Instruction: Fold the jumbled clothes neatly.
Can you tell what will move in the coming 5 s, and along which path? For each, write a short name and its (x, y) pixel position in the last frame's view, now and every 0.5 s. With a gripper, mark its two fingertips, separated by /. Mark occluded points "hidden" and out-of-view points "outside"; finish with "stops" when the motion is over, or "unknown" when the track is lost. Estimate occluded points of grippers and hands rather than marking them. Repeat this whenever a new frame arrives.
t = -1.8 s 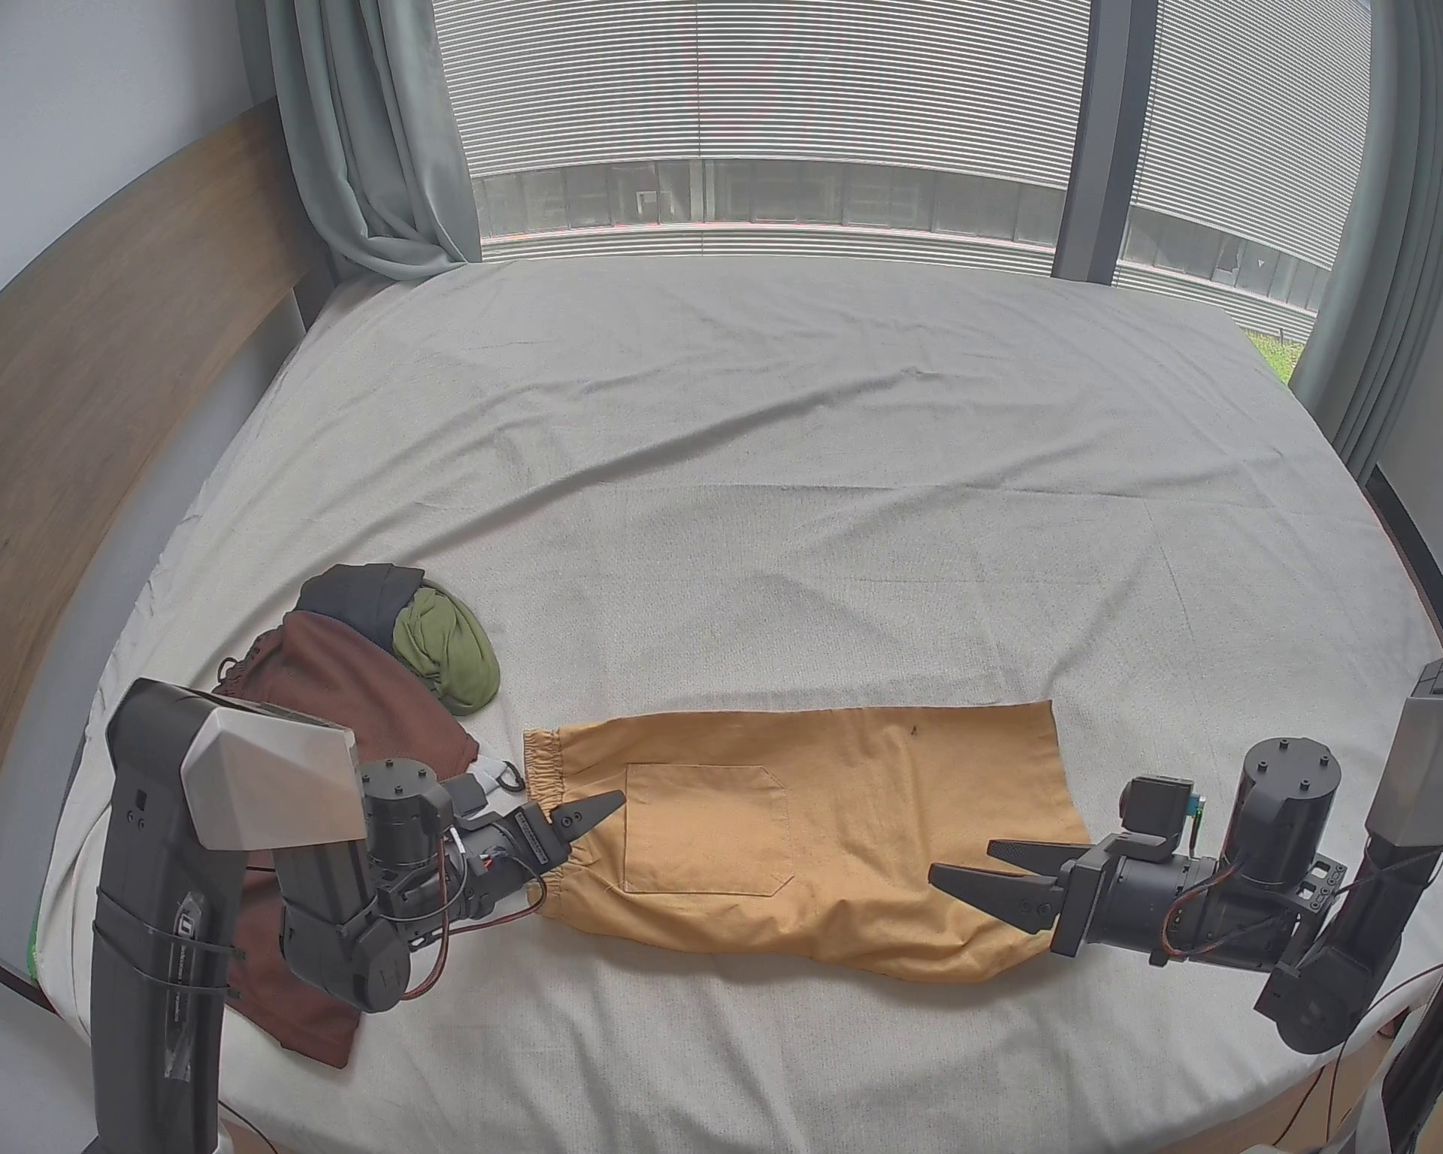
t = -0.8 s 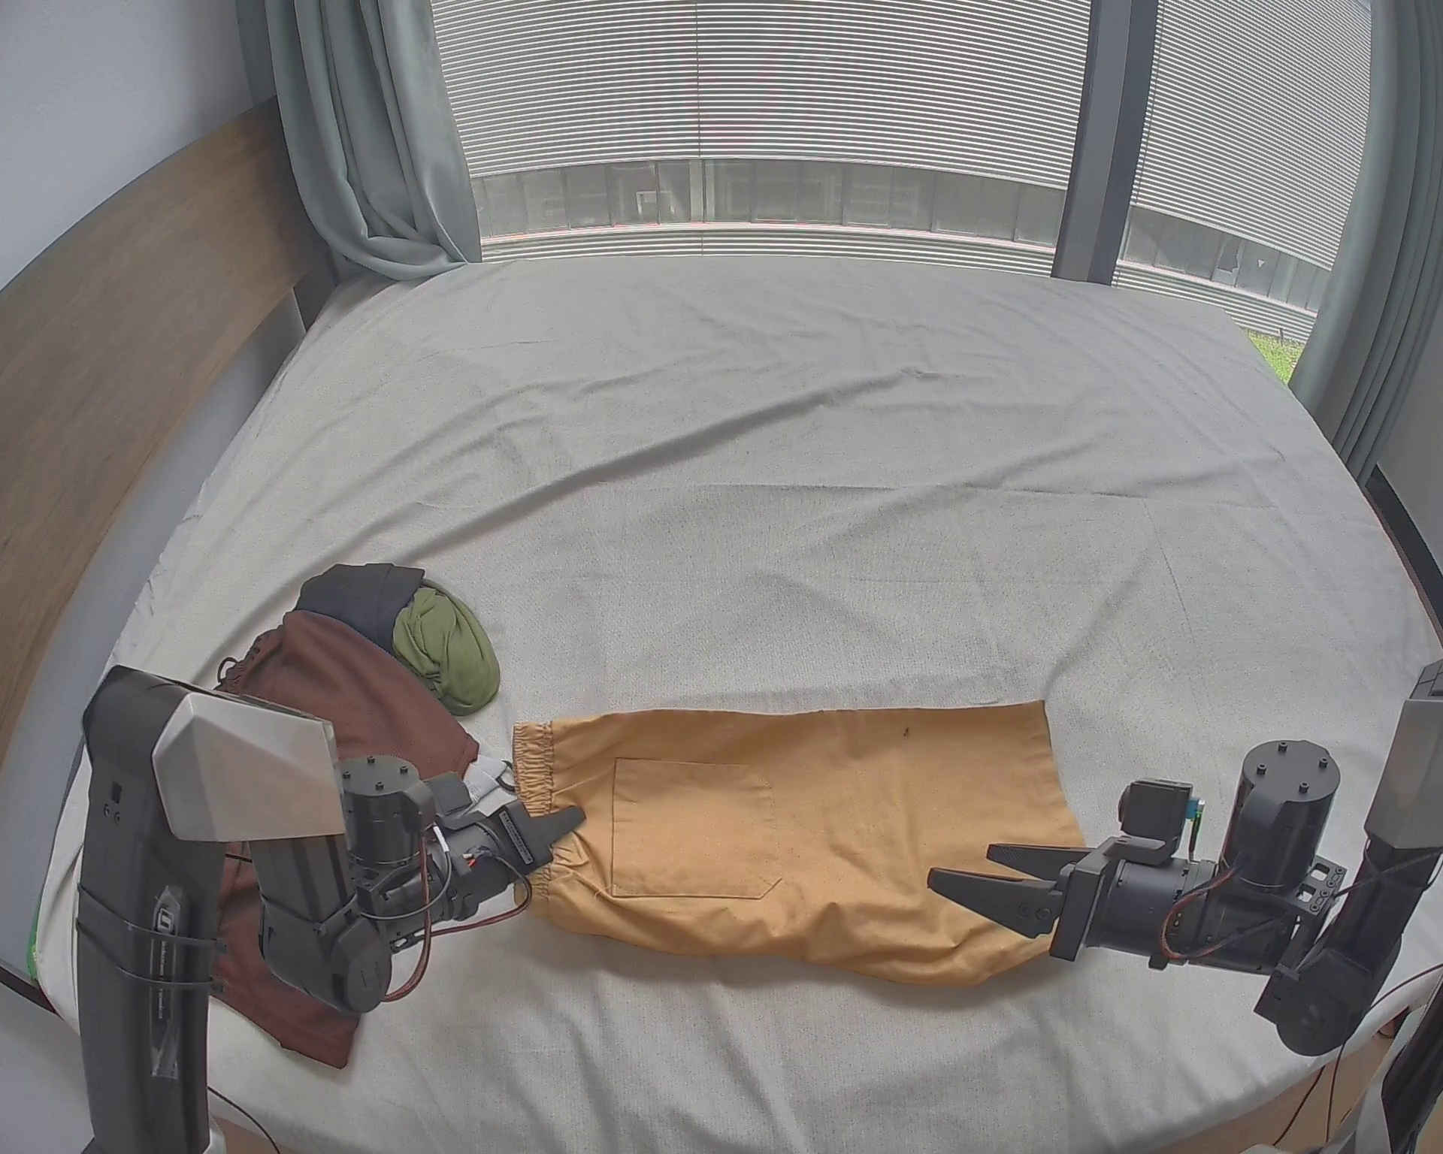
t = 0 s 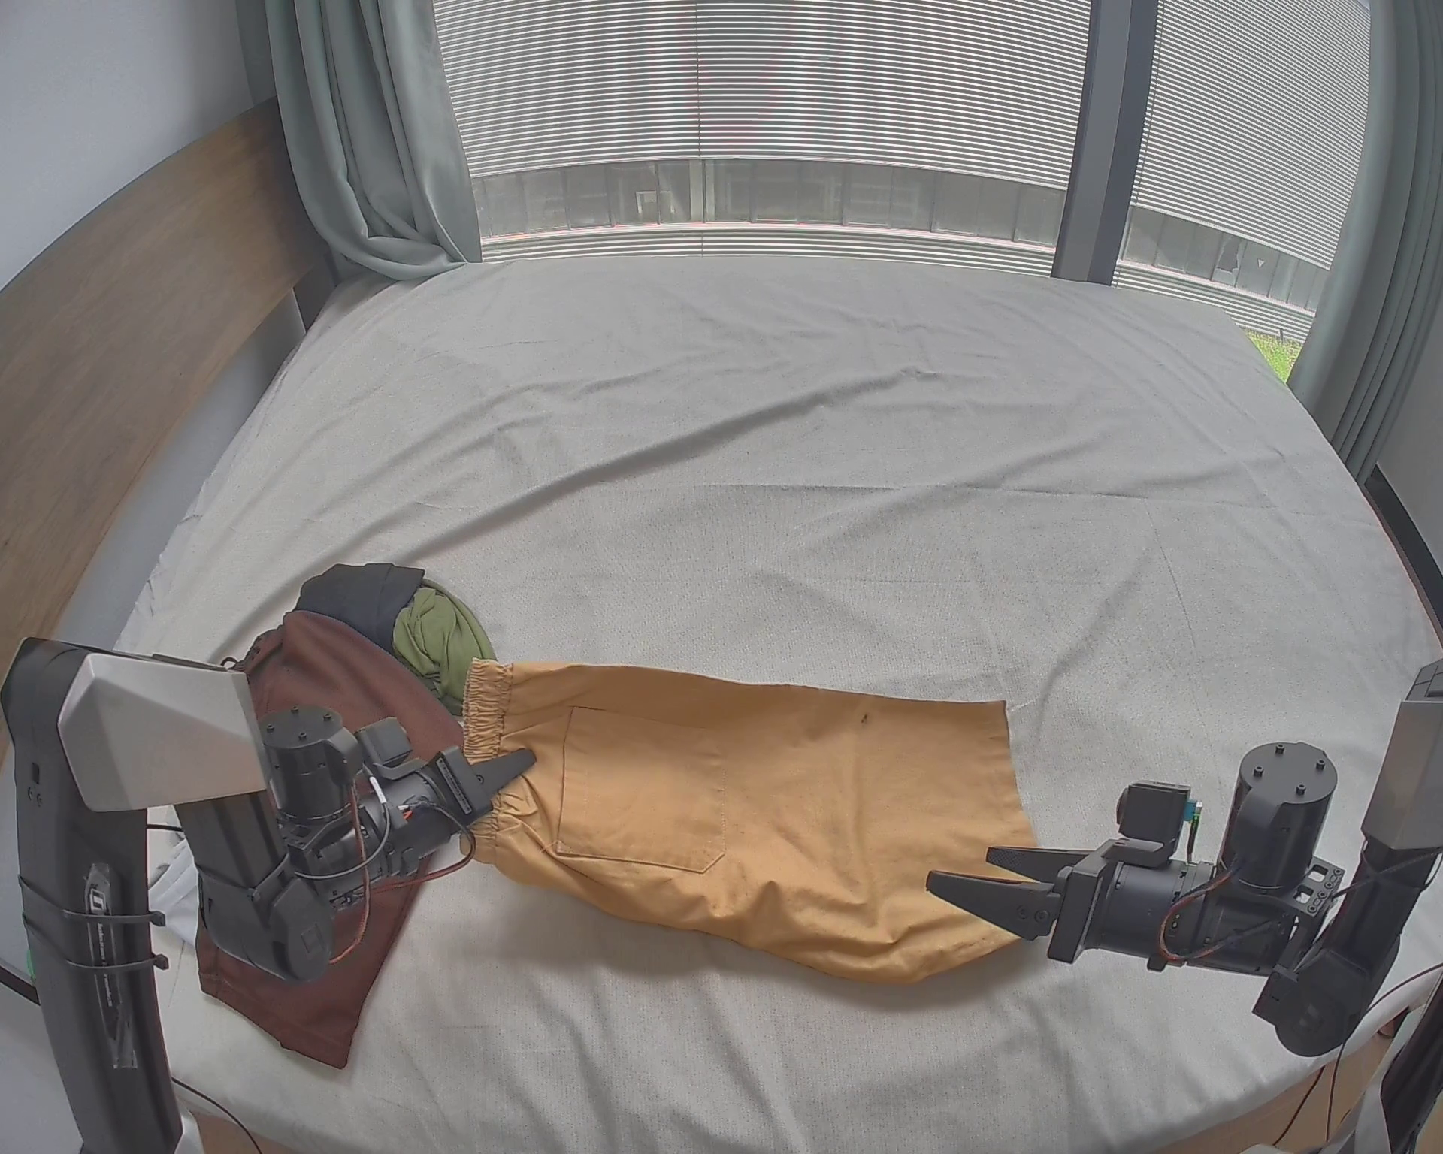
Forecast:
tan shorts: (753, 811) (721, 818) (701, 820) (717, 820) (737, 820) (765, 820) (782, 819) (806, 825) (829, 836) (836, 844) (844, 853)
robot's left gripper: (520, 758)/(526, 753) (484, 768)/(489, 764) (460, 770)/(465, 766) (473, 765)/(479, 761) (554, 740)/(560, 736) (604, 735)/(610, 731) (650, 723)/(656, 718) (720, 732)/(727, 727) (774, 754)/(780, 750) (811, 780)/(818, 776) (787, 795)/(843, 765)
robot's right gripper: (934, 872)/(993, 847) (935, 874)/(994, 849) (934, 875)/(994, 851) (935, 875)/(994, 851) (935, 874)/(994, 850) (935, 873)/(994, 849) (942, 858)/(1001, 837) (955, 837)/(1012, 821) (969, 817)/(1026, 805) (976, 807)/(1032, 798) (976, 808)/(1032, 798)

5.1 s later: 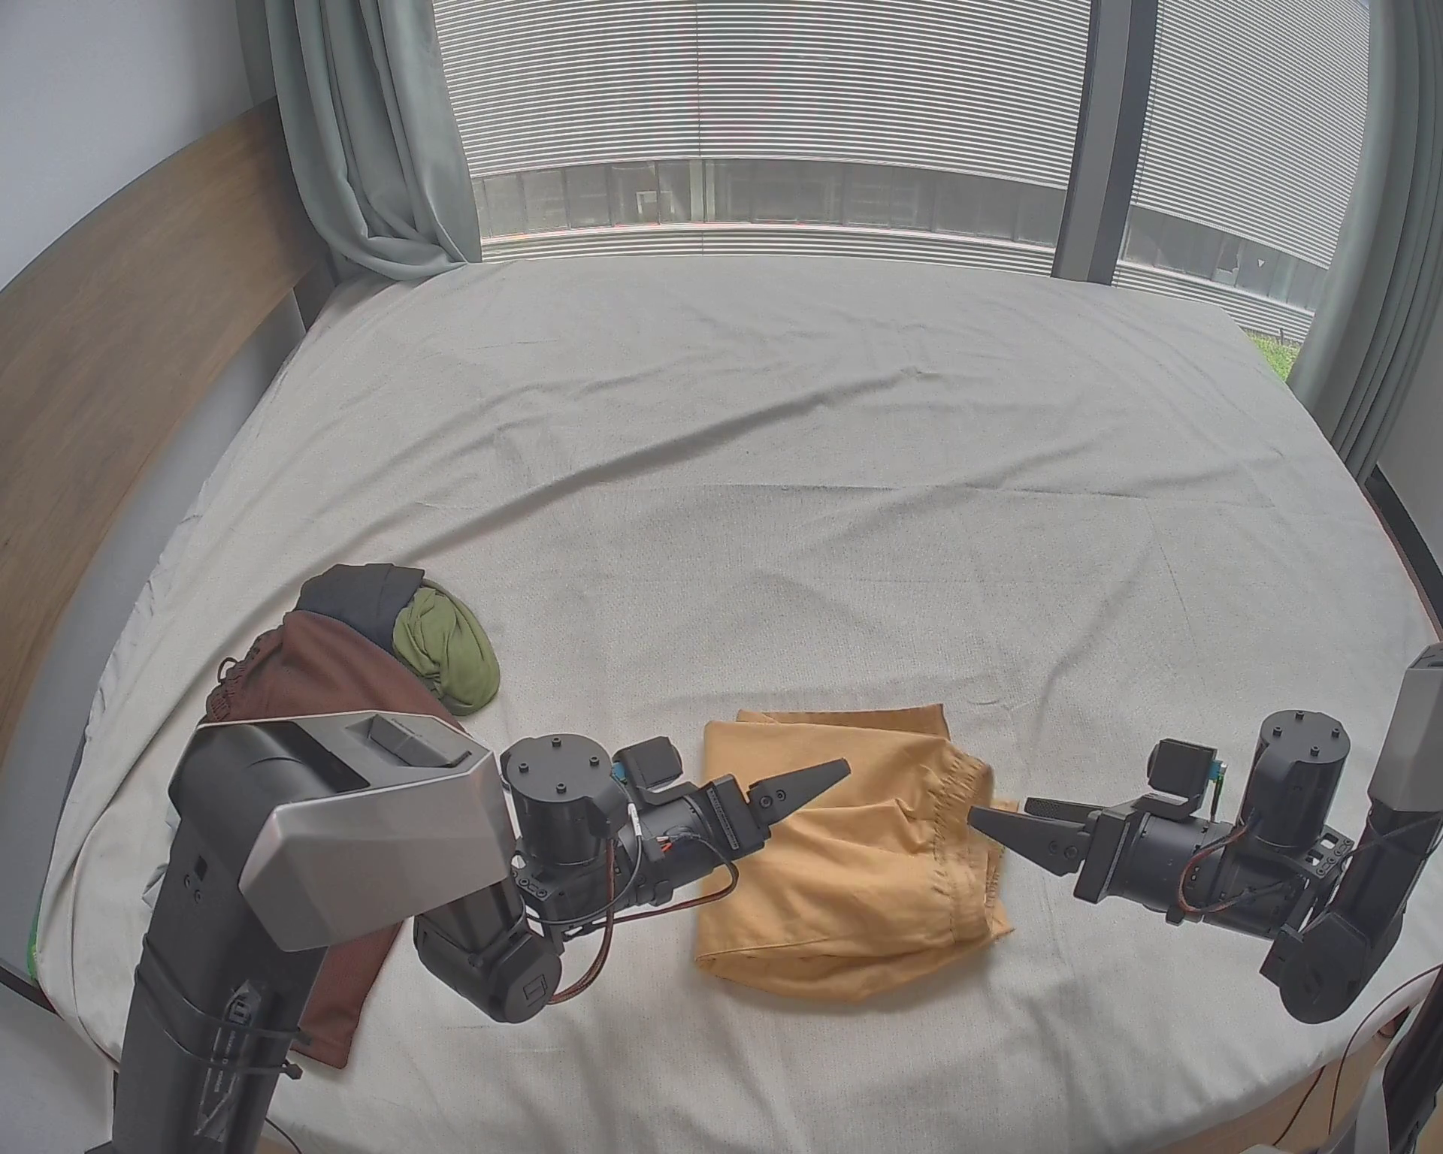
robot's left gripper: (780, 793)/(839, 766) (720, 810)/(785, 795) (620, 816)/(676, 799) (529, 807)/(575, 790) (460, 806)/(520, 847) (460, 829)/(518, 874) (466, 836)/(523, 883) (470, 844)/(528, 895) stops
robot's right gripper: (976, 807)/(1032, 798) (970, 823)/(1027, 813) (962, 837)/(1021, 826) (959, 840)/(1019, 829) (959, 872)/(1022, 864) (963, 905)/(1027, 903) (944, 911)/(1008, 915) (919, 895)/(979, 913) (910, 885)/(967, 903) (933, 895)/(947, 899) (920, 879)/(934, 883)

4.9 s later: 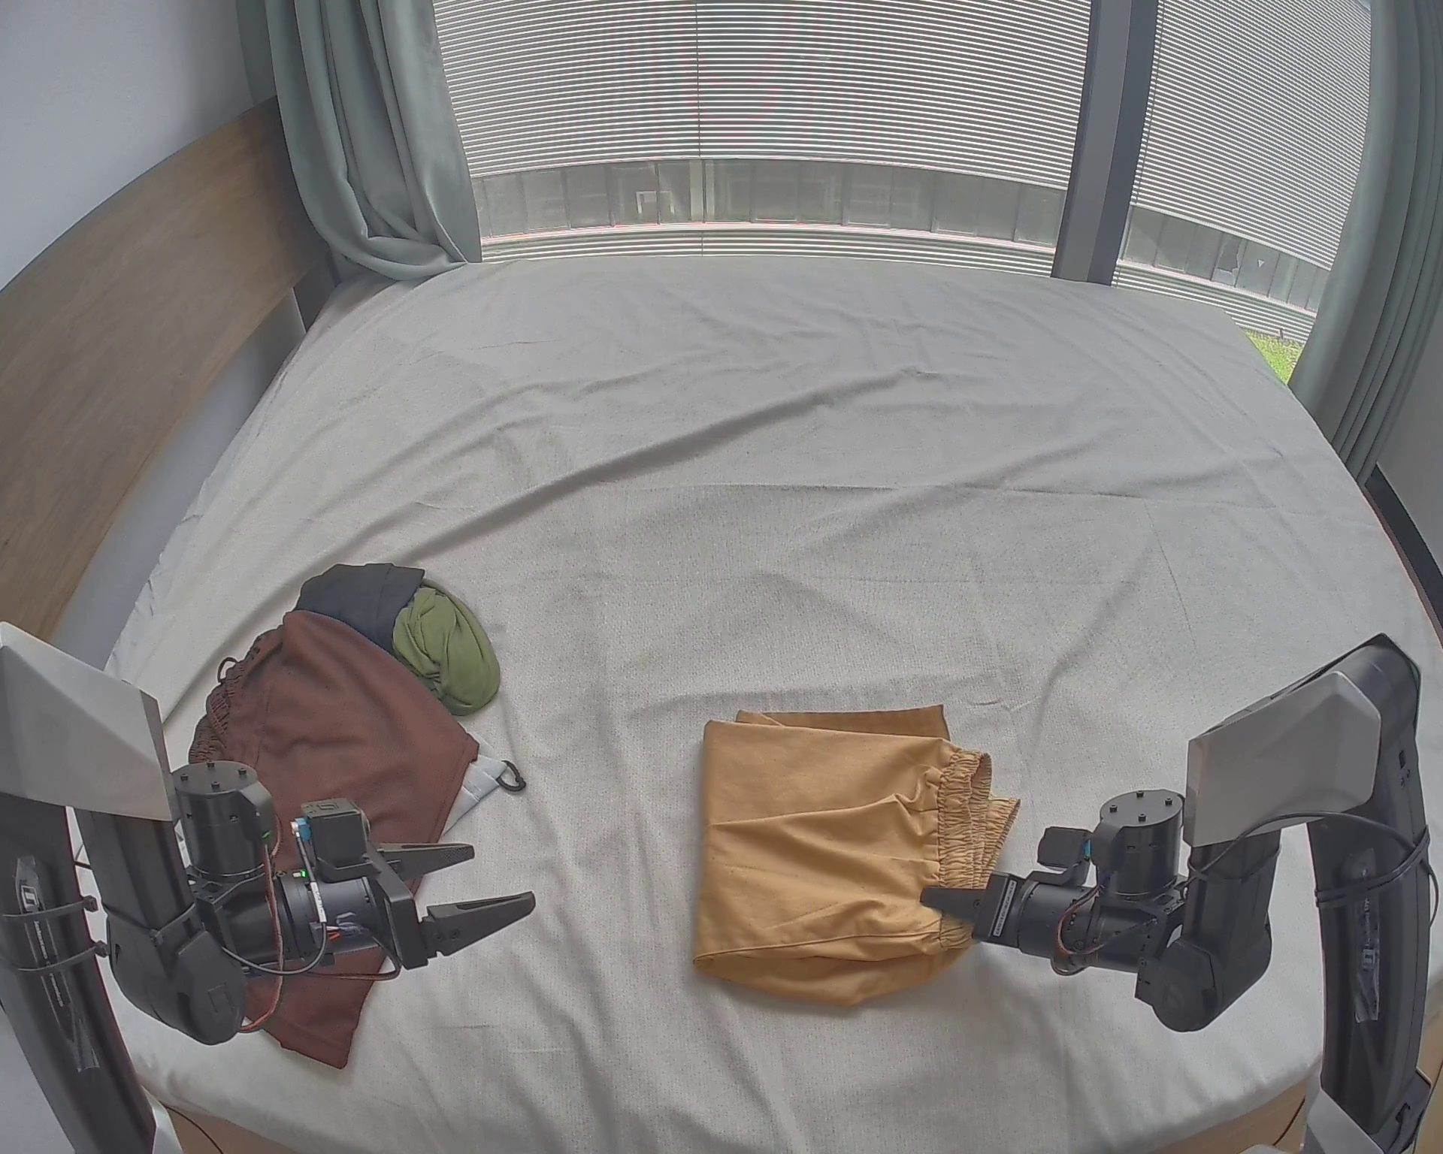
tan shorts: (843, 852) (837, 841) (827, 813) (815, 772) (801, 712) (786, 652) (777, 595) (779, 570) (772, 585) (778, 637) (787, 664)
robot's right gripper: (925, 887)/(939, 891) (912, 844)/(926, 847) (896, 786)/(909, 790) (878, 721)/(890, 724) (858, 651)/(871, 656) (833, 569)/(847, 578) (829, 525)/(842, 534) (818, 501)/(832, 511) (801, 507)/(814, 517) (836, 624)/(849, 632) (867, 676)/(883, 685)

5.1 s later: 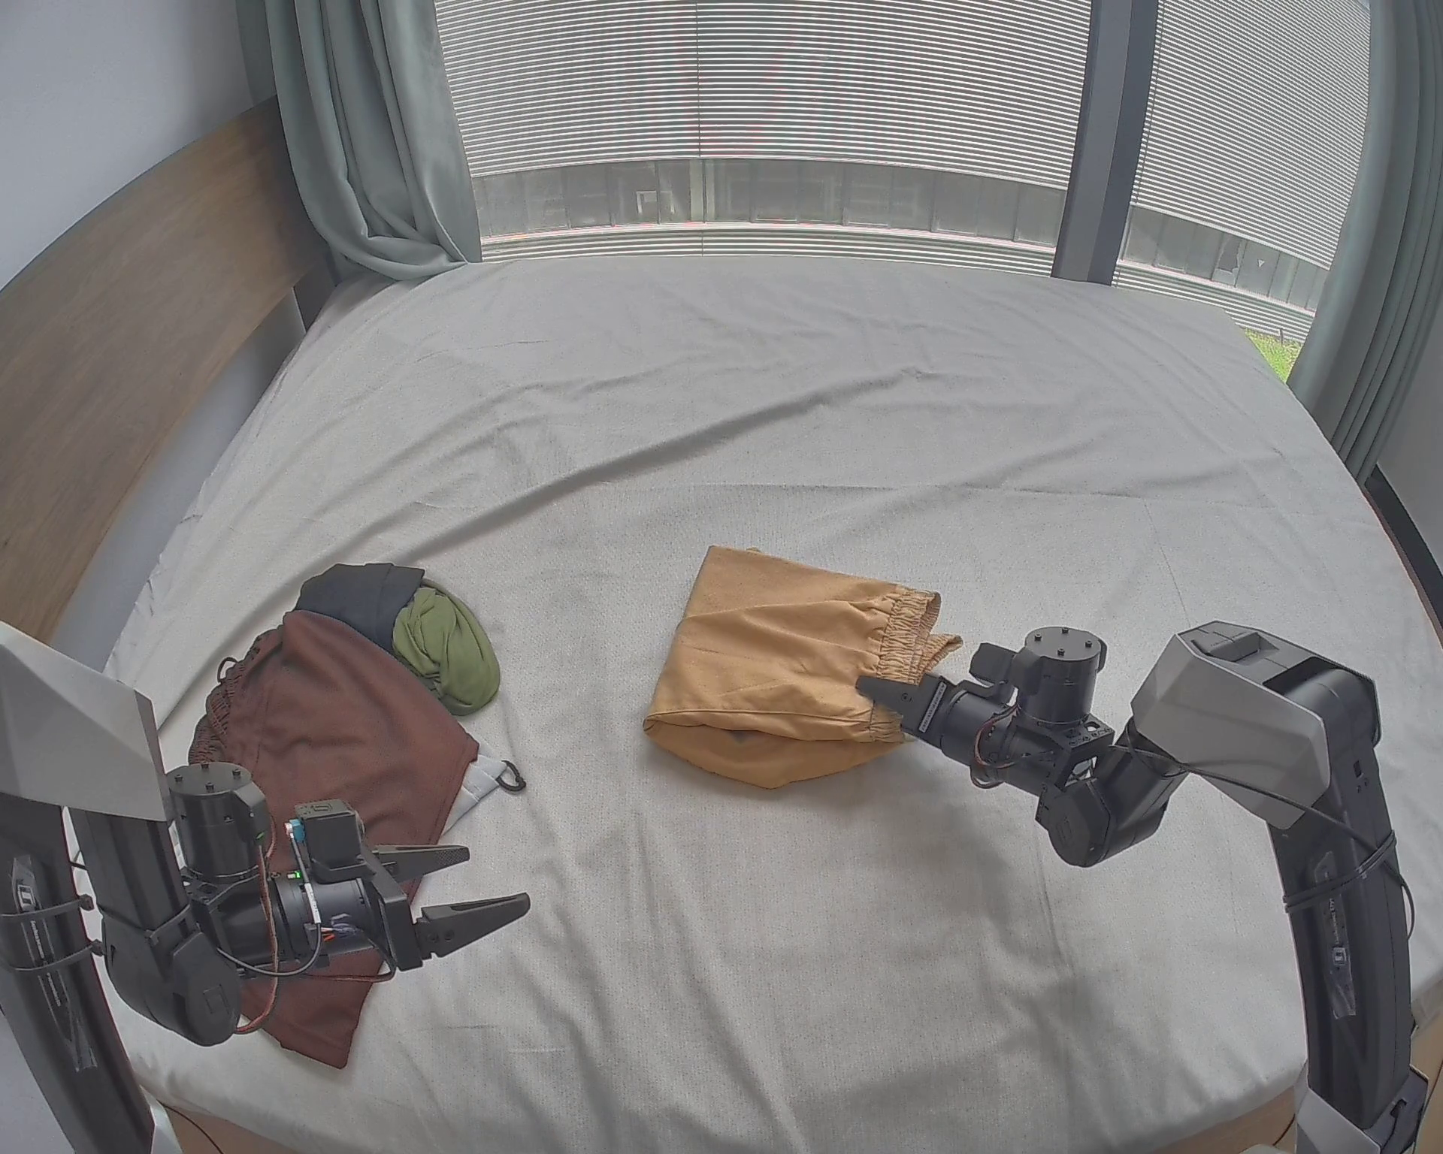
robot's left gripper: (466, 850)/(523, 900) (467, 850)/(524, 900) (467, 850)/(524, 900) (466, 852)/(523, 900) (465, 851)/(522, 900) (467, 848)/(524, 898) (483, 848)/(535, 925) (475, 836)/(517, 956) (484, 883)/(505, 1088) (372, 973)/outside (182, 983)/(271, 1128)
robot's right gripper: (861, 675)/(889, 691) (855, 744)/(914, 766) (806, 746)/(870, 760) (807, 664)/(865, 689) (840, 704)/(896, 725) (858, 686)/(916, 708) (936, 708)/(1011, 694) (1080, 740)/(1158, 707) (1228, 726)/(1298, 683) (1313, 884)/(1374, 816) (1375, 927)/outside

